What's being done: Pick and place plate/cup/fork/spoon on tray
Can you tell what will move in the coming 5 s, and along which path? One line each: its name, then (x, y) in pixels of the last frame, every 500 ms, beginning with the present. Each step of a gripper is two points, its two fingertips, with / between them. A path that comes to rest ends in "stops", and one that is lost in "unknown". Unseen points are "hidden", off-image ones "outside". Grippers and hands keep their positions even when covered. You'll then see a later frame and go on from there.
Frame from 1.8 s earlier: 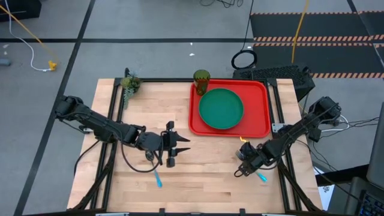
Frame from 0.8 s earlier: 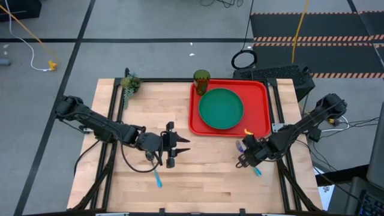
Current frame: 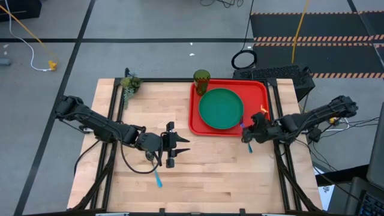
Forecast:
fork with blue handle: (246, 134) (246, 117) (248, 111) stops
robot's right gripper: (243, 128)/(244, 128) (246, 111)/(246, 111) (249, 104)/(249, 104) (247, 104)/(247, 104) (246, 104)/(246, 104) (246, 103)/(247, 103) (246, 103)/(246, 103) (245, 103)/(245, 103) (245, 102)/(247, 102) (248, 104)/(250, 104) (249, 113)/(250, 112)

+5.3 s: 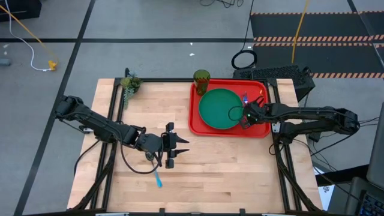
robot's left gripper: (189, 143)/(189, 150) (189, 143)/(189, 150) (189, 143)/(189, 150) (189, 143)/(189, 150) (189, 143)/(189, 150) (189, 142)/(189, 149) (189, 142)/(189, 149) (189, 142)/(189, 149) (189, 142)/(189, 149) (189, 143)/(189, 150) (186, 151)/(186, 158)
robot's right gripper: (248, 117)/(249, 116) (250, 120)/(251, 120) (248, 120)/(249, 120) (246, 121)/(248, 120) (246, 121)/(248, 120) (244, 123)/(246, 122) (245, 123)/(246, 123) (245, 123)/(246, 123) (244, 122)/(245, 122) (242, 121)/(243, 121) (237, 124)/(238, 123)

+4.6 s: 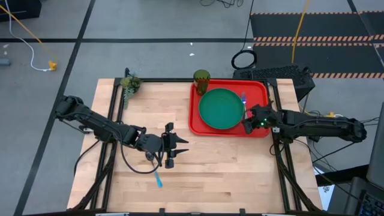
spoon with blue handle: (154, 169) (154, 169) (154, 169) (154, 169) (154, 169) (154, 169) (154, 169) (153, 170) (156, 168) (167, 156) (180, 140)
robot's left gripper: (188, 143)/(189, 150) (185, 155)/(184, 162) (174, 165)/(172, 172) (160, 162)/(156, 167) (158, 163)/(154, 167) (158, 165)/(153, 168) (153, 163)/(148, 167) (151, 162)/(147, 165) (152, 163)/(151, 164) (164, 151)/(164, 152) (180, 136)/(180, 137)
robot's right gripper: (241, 121)/(242, 120) (236, 125)/(236, 124) (235, 125)/(236, 124) (235, 125)/(236, 124) (235, 124)/(236, 123) (235, 125)/(236, 123) (235, 125)/(236, 124) (235, 125)/(236, 124) (234, 124)/(235, 123) (232, 124)/(232, 123) (216, 129)/(216, 127)

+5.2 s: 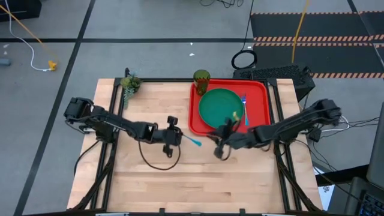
spoon with blue handle: (184, 135) (185, 134) (185, 134) (185, 134) (186, 134) (186, 134) (188, 134) (208, 132) (226, 123) (229, 114) (226, 108)
robot's right gripper: (207, 133)/(208, 131) (188, 144)/(190, 136) (185, 139)/(188, 128) (188, 141)/(190, 130) (190, 138)/(191, 132) (190, 136)/(191, 134) (191, 136)/(192, 134) (209, 129)/(209, 128) (234, 126)/(235, 125) (243, 124)/(243, 124) (226, 117)/(231, 114)

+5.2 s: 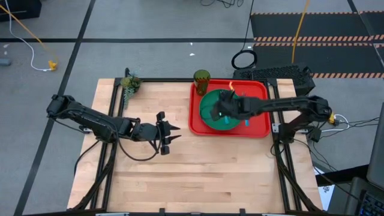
spoon with blue handle: (225, 106) (225, 106) (225, 106) (225, 107) (225, 107) (228, 104) (244, 105) (253, 108) stops
robot's right gripper: (218, 107)/(225, 105) (220, 106)/(226, 104) (220, 105)/(225, 103) (221, 104)/(224, 103) (222, 105)/(223, 104) (223, 102)/(223, 102) (245, 100)/(245, 100) (252, 105)/(252, 105) stops

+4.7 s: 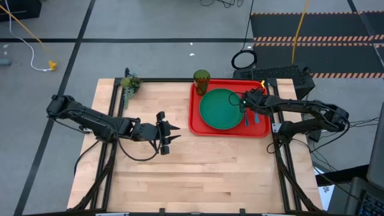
robot's left gripper: (180, 129)/(181, 135) (180, 129)/(181, 135) (180, 129)/(181, 135) (180, 129)/(181, 135) (180, 129)/(181, 135) (180, 128)/(181, 135) (182, 123)/(183, 129) (185, 118)/(187, 124) (185, 122)/(186, 126) stops
robot's right gripper: (253, 102)/(253, 102) (254, 105)/(254, 105) (252, 103)/(252, 103) (252, 103)/(253, 103) (250, 101)/(254, 101) (241, 101)/(244, 99) (236, 108)/(238, 104) (233, 113)/(233, 112) (232, 121)/(232, 121) (233, 127)/(233, 127) (234, 127)/(234, 127)

